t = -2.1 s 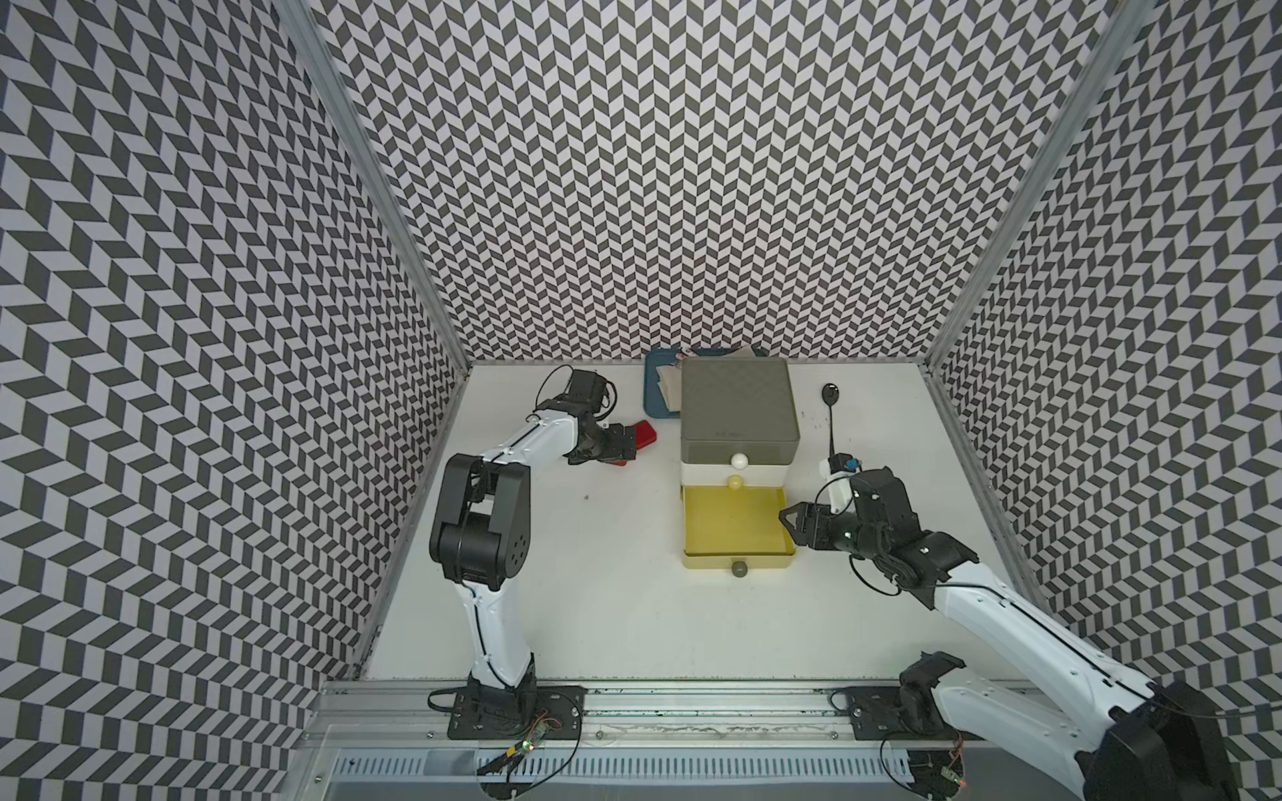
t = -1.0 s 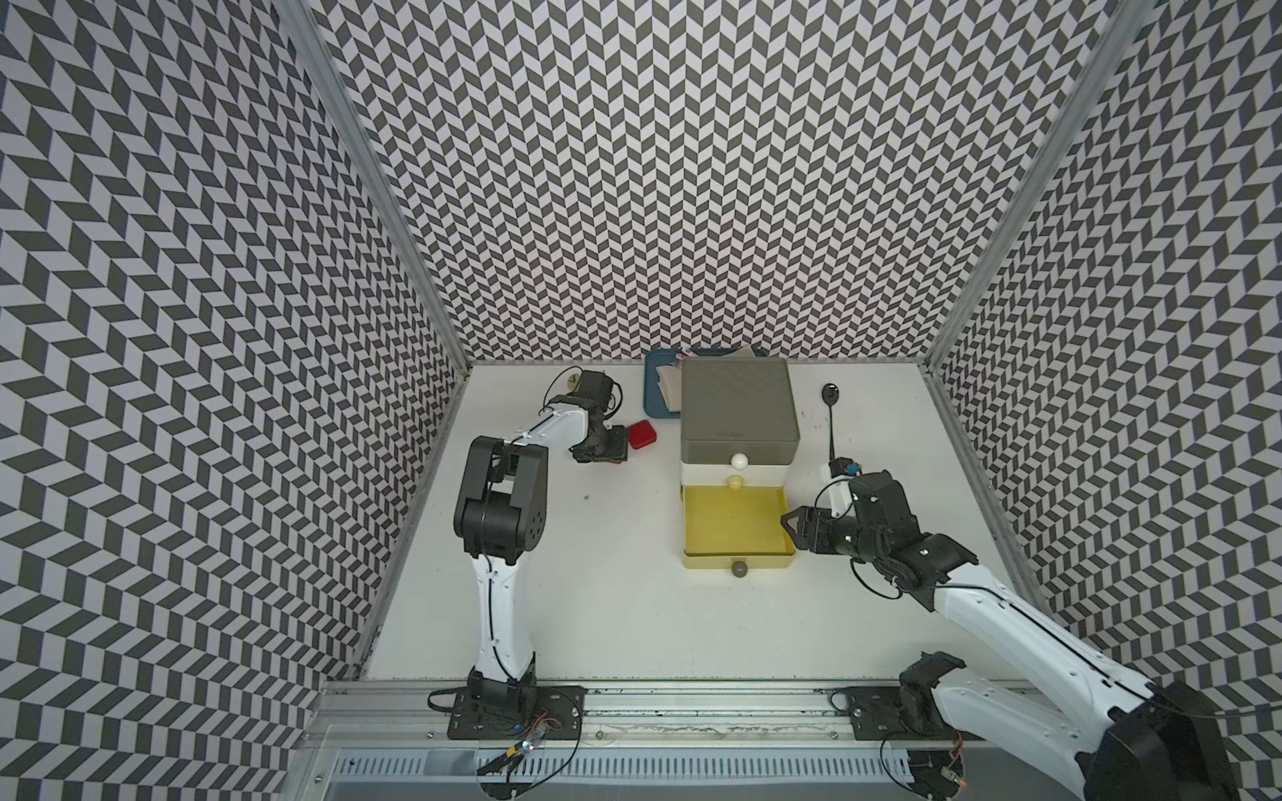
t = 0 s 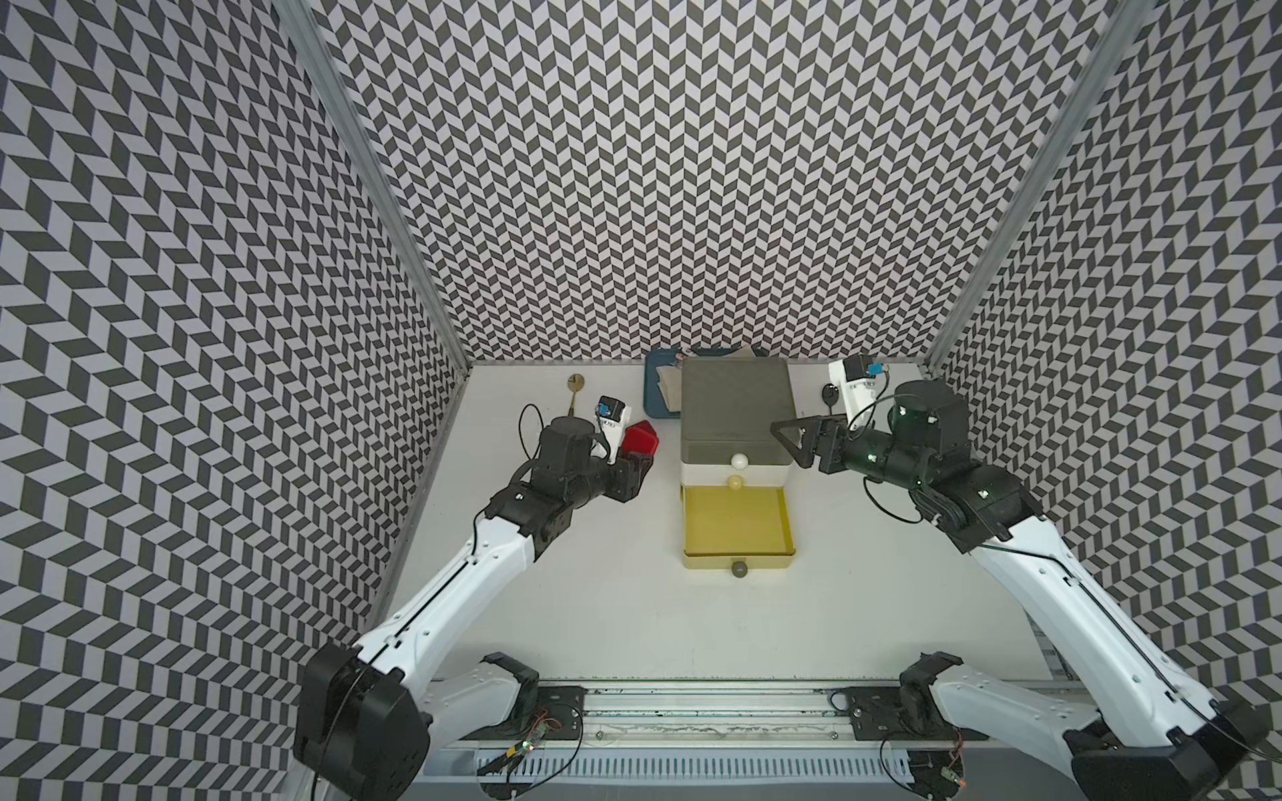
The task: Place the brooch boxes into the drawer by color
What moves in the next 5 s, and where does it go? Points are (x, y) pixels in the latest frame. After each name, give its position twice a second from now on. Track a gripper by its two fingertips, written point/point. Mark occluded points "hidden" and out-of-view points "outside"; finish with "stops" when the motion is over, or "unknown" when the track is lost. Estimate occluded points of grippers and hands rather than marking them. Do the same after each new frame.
red brooch box: (639, 443) (683, 444) (696, 454) (697, 458) (722, 491) (726, 514) (719, 523) (720, 528) stops
robot's left gripper: (625, 451)/(651, 459) (675, 446)/(700, 469) (682, 449)/(706, 473) (681, 450)/(709, 478) (622, 421)/(671, 446) (568, 429)/(617, 433) (570, 435)/(618, 438) (560, 440)/(609, 442) (558, 441)/(607, 442) (574, 442)/(619, 441) (606, 438)/(646, 430)
robot's right gripper: (771, 428)/(798, 425) (711, 451)/(733, 445) (701, 455)/(719, 450) (702, 455)/(711, 452) (734, 478)/(743, 476) (733, 520)/(742, 520) (724, 523)/(733, 522) (715, 531)/(725, 530) (713, 524)/(738, 523) (729, 506)/(758, 504) (745, 508)/(778, 505)

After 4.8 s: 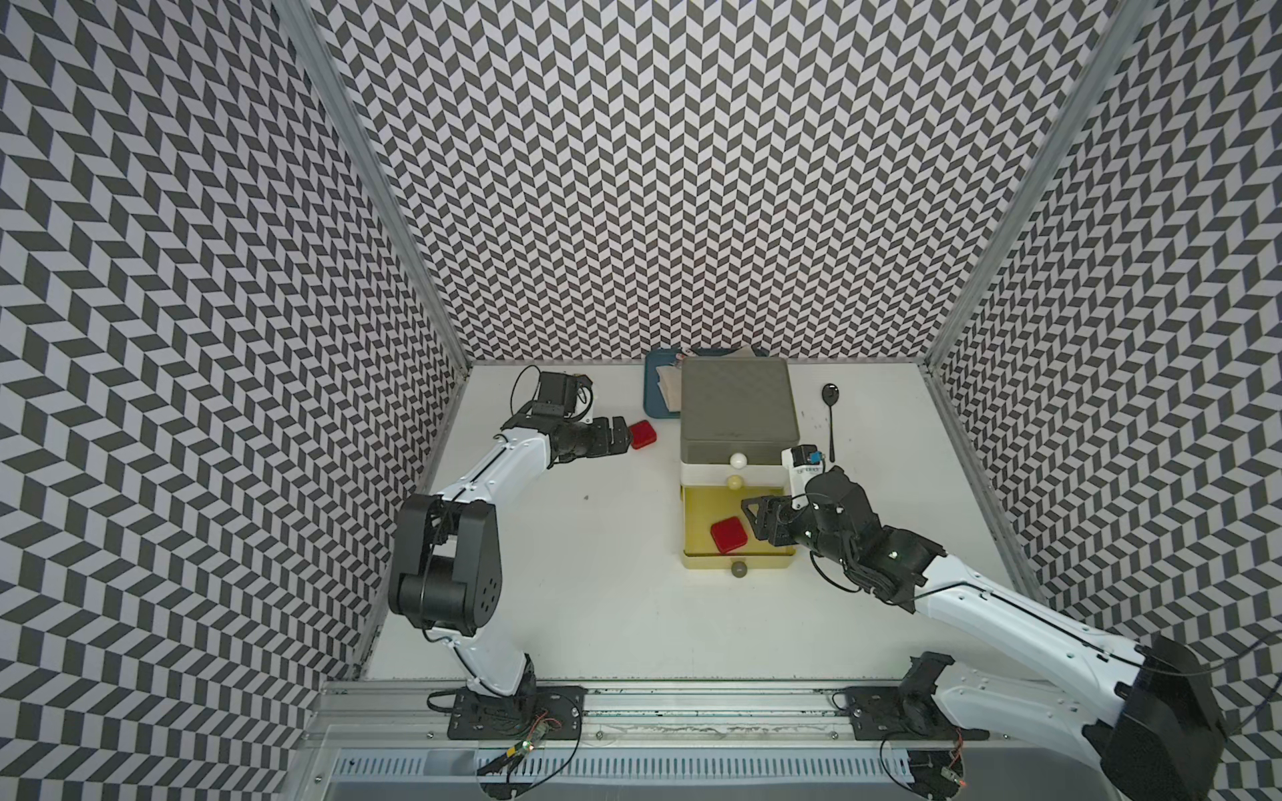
red brooch box: (641, 435) (641, 435) (641, 435) (641, 435) (635, 435) (630, 433) hidden hidden (627, 433) (659, 447) (686, 455)
robot's left gripper: (592, 445)/(633, 438) (616, 437)/(656, 430) (620, 441)/(661, 435) (620, 439)/(660, 435) (620, 441)/(654, 438) (622, 440)/(648, 438) (620, 441)/(646, 440) (609, 450)/(636, 450) (609, 443)/(638, 450) (643, 448)/(671, 467) (674, 464)/(700, 491)
robot's right gripper: (742, 504)/(773, 502) (756, 507)/(790, 505) (765, 507)/(800, 506) (768, 508)/(803, 507) (769, 508)/(803, 507) (769, 509)/(803, 507) (767, 511)/(801, 509) (765, 515)/(798, 513) (756, 485)/(788, 480) (730, 450)/(757, 442) (689, 465)/(714, 456)

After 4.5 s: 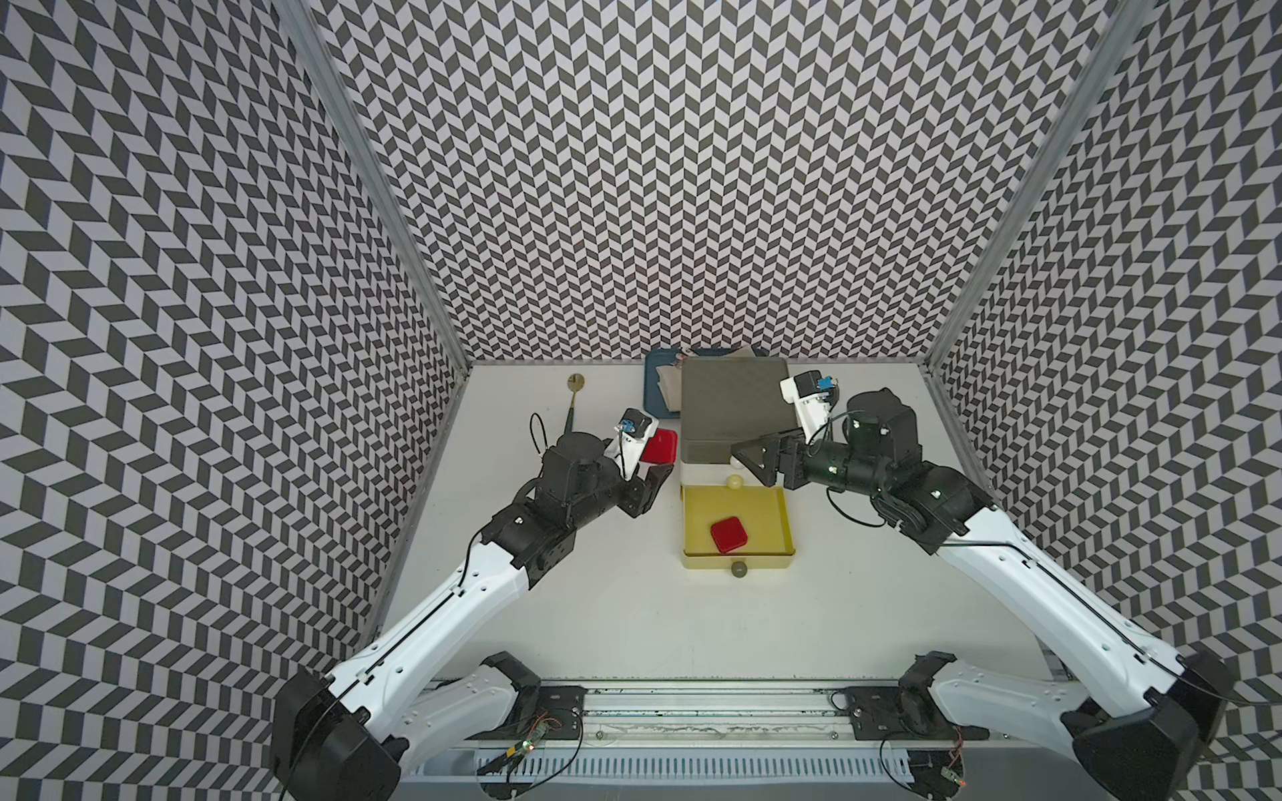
red brooch box: (659, 447) (686, 455) (713, 464) (739, 476) (756, 504) (768, 525) stops
robot's left gripper: (643, 448)/(671, 467) (674, 464)/(700, 491) (674, 465)/(701, 493) (643, 444)/(691, 479) (627, 441)/(675, 469) stops
robot's right gripper: (730, 450)/(757, 442) (689, 465)/(714, 456) (693, 462)/(701, 459) (749, 475)/(759, 473) (770, 527)/(781, 526) (767, 521)/(777, 521) (762, 515)/(772, 515) (759, 514)/(785, 513) (772, 520)/(774, 519) (770, 542)/(772, 542) (773, 522)/(775, 522)

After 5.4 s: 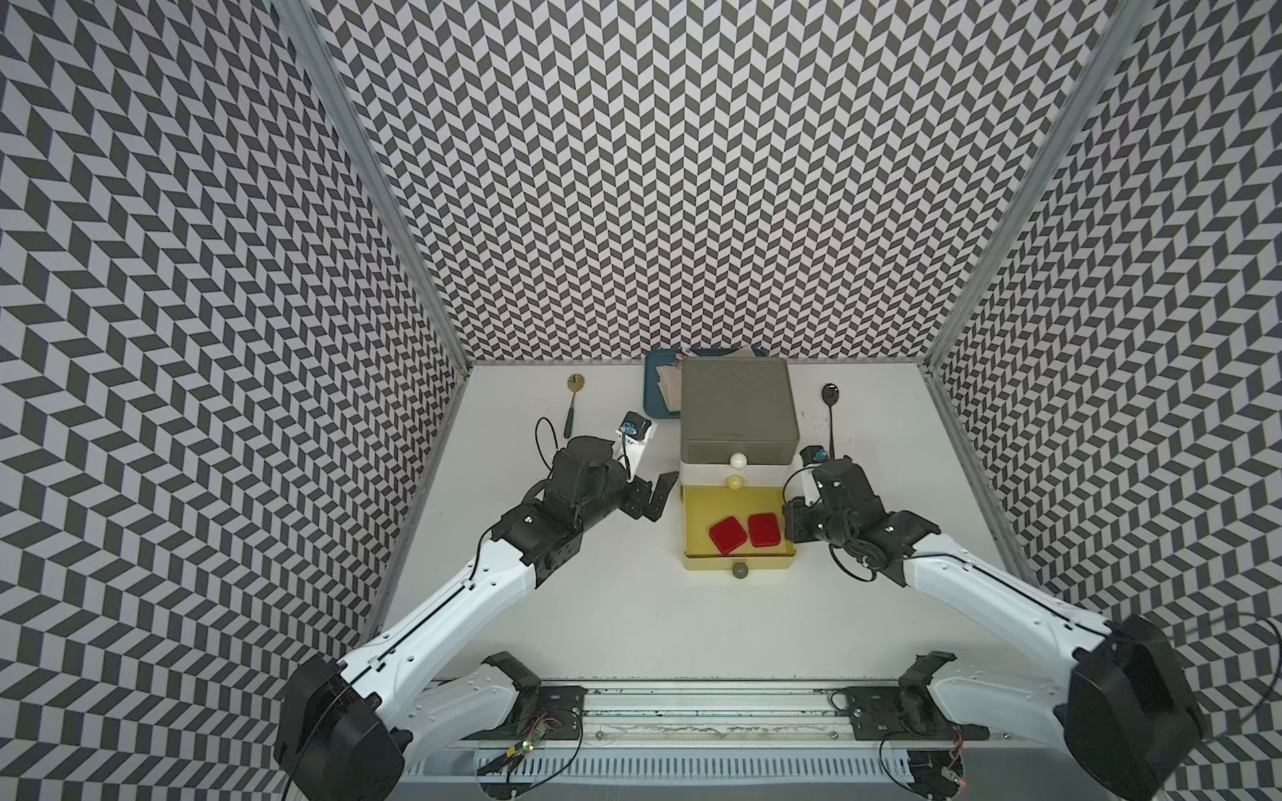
red brooch box: (727, 535) (727, 534) (727, 533) (727, 533) (726, 515) (724, 497) (723, 489) (723, 489) (723, 489) hidden hidden
red brooch box: (763, 529) (763, 528) (763, 527) (763, 527) (762, 510) (758, 495) (757, 487) (757, 487) (757, 487) hidden hidden
yellow drawer with gray knob: (737, 527) (737, 527) (737, 527) (737, 527) (736, 509) (732, 492) (731, 483) (731, 483) (731, 483) (731, 473) (731, 470)
robot's right gripper: (784, 509)/(786, 509) (772, 542)/(793, 538) (773, 573)/(778, 574) (770, 563)/(771, 563) (755, 540)/(756, 541) (745, 519)/(746, 520) (751, 501)/(752, 502) (801, 516)/(802, 517) (775, 528)/(776, 528) (770, 508)/(771, 509) (765, 500)/(768, 503)

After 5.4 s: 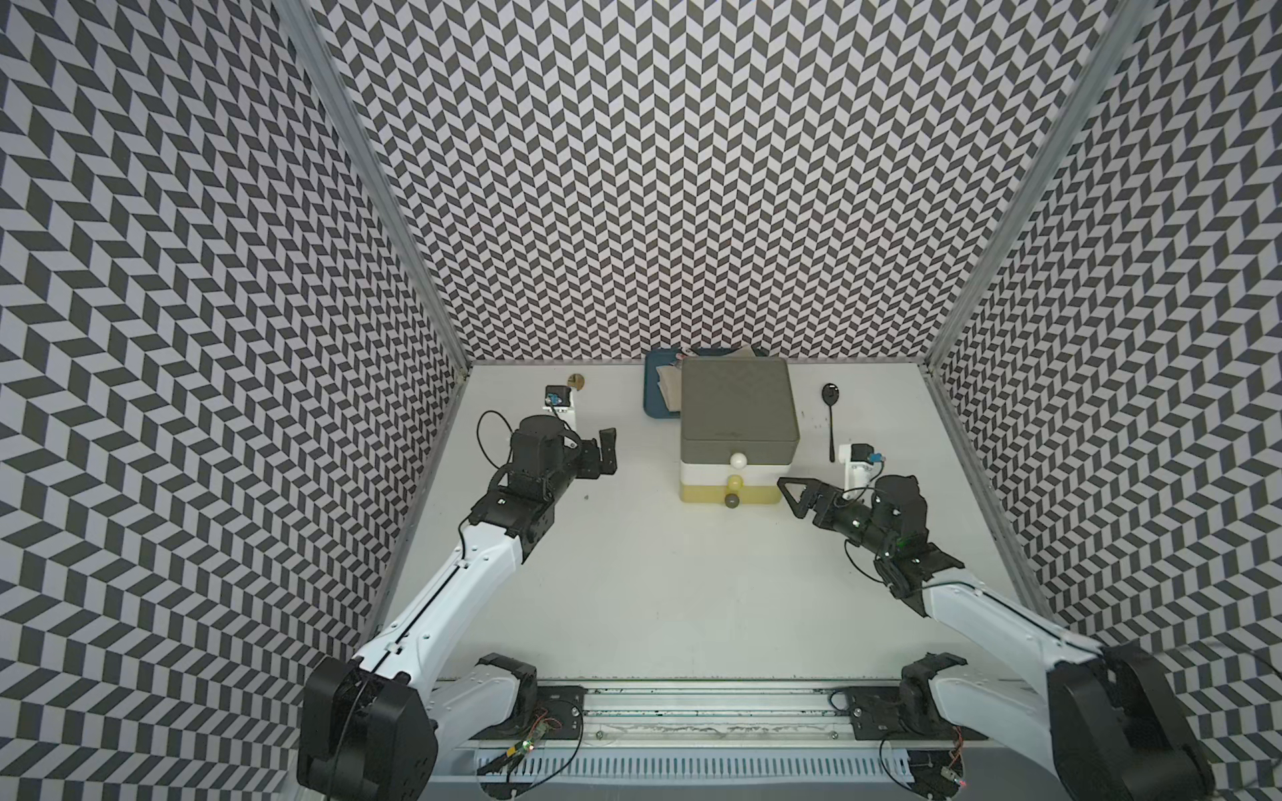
robot's left gripper: (560, 430)/(611, 431) (504, 464)/(556, 454) (501, 476)/(553, 466) (502, 463)/(553, 455) stops
robot's right gripper: (779, 481)/(807, 489) (847, 445)/(893, 463) (877, 451)/(931, 464) (849, 479)/(900, 481) (844, 451)/(894, 450) stops

